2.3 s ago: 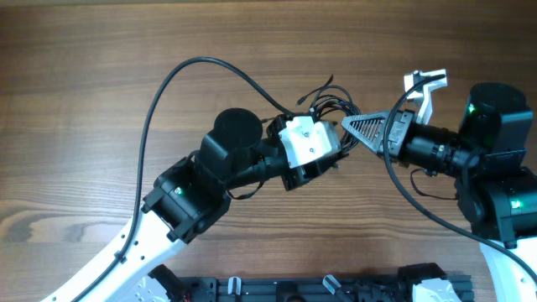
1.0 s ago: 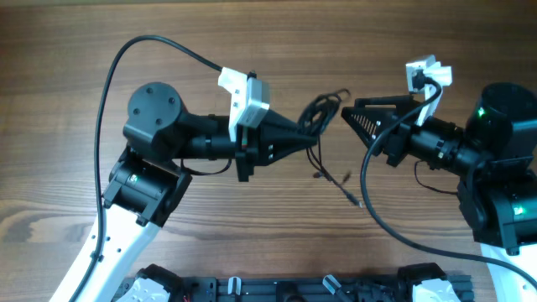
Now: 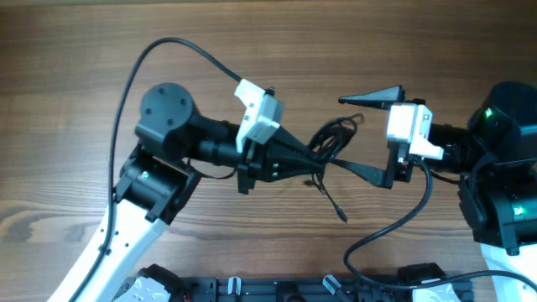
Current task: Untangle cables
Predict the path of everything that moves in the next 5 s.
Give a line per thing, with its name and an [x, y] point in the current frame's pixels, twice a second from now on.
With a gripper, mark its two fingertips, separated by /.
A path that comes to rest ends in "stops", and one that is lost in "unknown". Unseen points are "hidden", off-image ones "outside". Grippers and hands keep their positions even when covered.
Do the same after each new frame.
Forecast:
black cable bundle: [331, 149] [331, 143] [329, 135] [330, 130] [330, 128] [334, 121] [347, 107] [341, 107] [332, 111] [324, 115] [321, 119]
robot's left gripper: [324, 166]/[324, 166] [318, 108]/[322, 160] [298, 85]/[311, 126] [294, 90]/[310, 124] [314, 97]/[341, 133] [320, 104]/[348, 139] [287, 93]/[327, 104] [313, 116]/[340, 118] [325, 112]/[347, 113] [329, 105]/[329, 105] [318, 103]/[318, 103]
robot's right gripper: [329, 157]/[340, 101] [339, 121]/[340, 120] [352, 108]/[353, 107] [352, 108]/[352, 108] [352, 106]/[353, 106] [355, 101]/[356, 101] [368, 89]/[369, 89] [360, 91]/[361, 91] [352, 97]/[353, 96] [345, 106]/[346, 104] [352, 101]/[380, 75]

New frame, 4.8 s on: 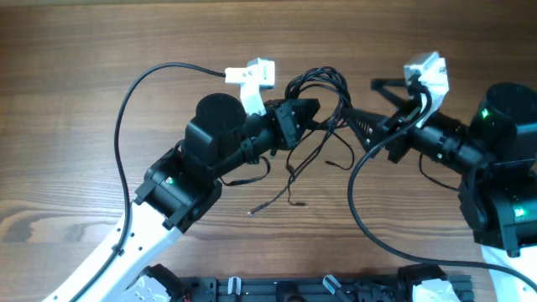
black cable bundle: [319, 117] [325, 122] [327, 122] [311, 110] [304, 106] [331, 143] [337, 126] [344, 110] [344, 102] [334, 111] [327, 117]
robot's left gripper: [318, 103]/[318, 103] [326, 108]/[326, 108] [329, 109]/[329, 109] [303, 94]/[304, 93] [297, 94]/[297, 94] [330, 130]/[330, 130] [329, 131]/[338, 142] [308, 101]/[346, 130] [309, 106]/[343, 117] [322, 104]/[342, 105] [330, 103]/[330, 103]
robot's right gripper: [343, 109]/[372, 83] [346, 115]/[370, 83] [359, 101]/[359, 100] [404, 100]/[405, 100] [360, 128]/[395, 100] [343, 149]/[369, 106] [348, 123]/[349, 122] [371, 87]/[372, 87] [365, 87]/[366, 86] [357, 91]/[358, 90] [349, 99]/[356, 92]

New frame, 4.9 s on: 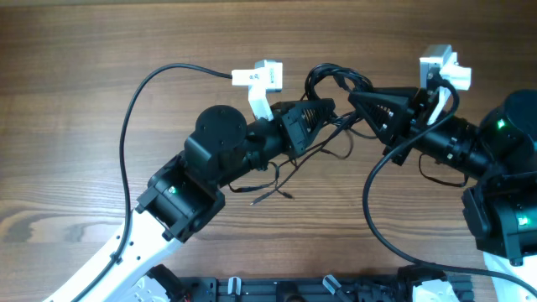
black cable bundle: [327, 117] [326, 116] [325, 115] [311, 105] [302, 100] [309, 120] [317, 140] [320, 145] [320, 138] stops
robot's left gripper: [331, 103]/[331, 103] [301, 103]/[302, 103] [321, 100]/[321, 100] [292, 82]/[293, 82] [288, 79]/[288, 79] [302, 96]/[302, 96] [312, 122]/[312, 122] [320, 137]/[320, 137] [326, 138]/[326, 138] [309, 118]/[309, 118] [313, 114]/[313, 114]
robot's right gripper: [352, 94]/[353, 93] [346, 111]/[375, 86] [352, 117]/[353, 117] [370, 108]/[371, 108] [358, 108]/[376, 113] [337, 124]/[361, 101] [339, 152]/[361, 102] [344, 136]/[355, 110] [344, 120]/[345, 117] stops

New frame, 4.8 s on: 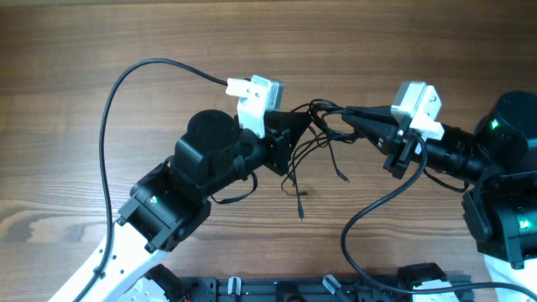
black cable bundle: [321, 134] [322, 134] [323, 137] [331, 130] [335, 129] [323, 144] [316, 142] [313, 132] [311, 123] [317, 131] [316, 128]
robot's left gripper: [309, 116]/[309, 117] [317, 113]/[317, 113] [324, 118]/[324, 118] [326, 120]/[326, 121] [317, 112]/[337, 144] [298, 82]/[330, 124] [324, 105]/[324, 105] [302, 92]/[302, 92] [304, 94]/[304, 95] [313, 103]/[313, 103] [320, 112]/[320, 112]
robot's right gripper: [345, 114]/[346, 112] [340, 125]/[341, 123] [340, 124]/[340, 122] [341, 120]/[342, 118] [350, 106]/[351, 105] [340, 127]/[340, 125] [332, 142]/[350, 100] [343, 118]/[383, 85] [345, 121]/[385, 85] [345, 122]/[383, 86] [351, 115]/[392, 82]

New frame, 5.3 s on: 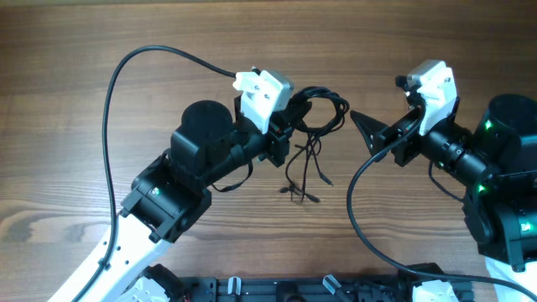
black cable bundle: [315, 126] [320, 133] [328, 148] [330, 150] [352, 109] [357, 100] [349, 113] [345, 123] [348, 121] [361, 115] [361, 111]
robot's left gripper: [309, 103]/[310, 103] [317, 110]/[317, 110] [333, 130]/[333, 130] [328, 121]/[335, 135] [324, 110]/[351, 160] [353, 115]/[374, 172] [359, 121]/[370, 148] [364, 133]/[364, 134] [361, 130]/[361, 130] [284, 88]/[285, 88] [299, 95]/[328, 121]
robot's right gripper: [353, 112]/[395, 81] [350, 116]/[392, 82] [347, 120]/[386, 82] [344, 128]/[344, 128] [376, 93]/[376, 93] [363, 99]/[363, 99] [354, 108]/[354, 107] [359, 110]/[360, 110] [361, 114]/[361, 114] [373, 112]/[374, 112] [368, 109]/[369, 109]

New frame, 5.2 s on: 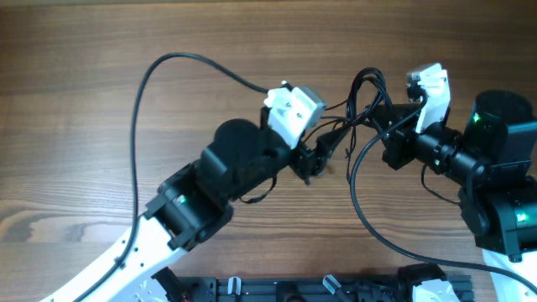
black cable bundle: [359, 109] [357, 112] [361, 107] [357, 108] [353, 109] [339, 98] [330, 101] [336, 114] [339, 123] [332, 120] [320, 113]
robot's left gripper: [321, 99]/[350, 126] [340, 101]/[369, 129] [342, 92]/[371, 116] [320, 73]/[356, 92] [339, 94]/[358, 108] [311, 77]/[315, 78] [269, 58]/[306, 65] [316, 80]/[335, 98] [331, 92]/[349, 118] [328, 95]/[328, 95] [283, 69]/[284, 69]
robot's right gripper: [367, 109]/[368, 109] [366, 109]/[367, 109] [370, 104]/[370, 104] [362, 114]/[362, 114] [356, 115]/[357, 115] [353, 119]/[354, 119] [353, 124]/[353, 124] [353, 124]/[353, 124] [349, 127]/[349, 126] [349, 129]/[349, 129] [338, 146]/[339, 146]

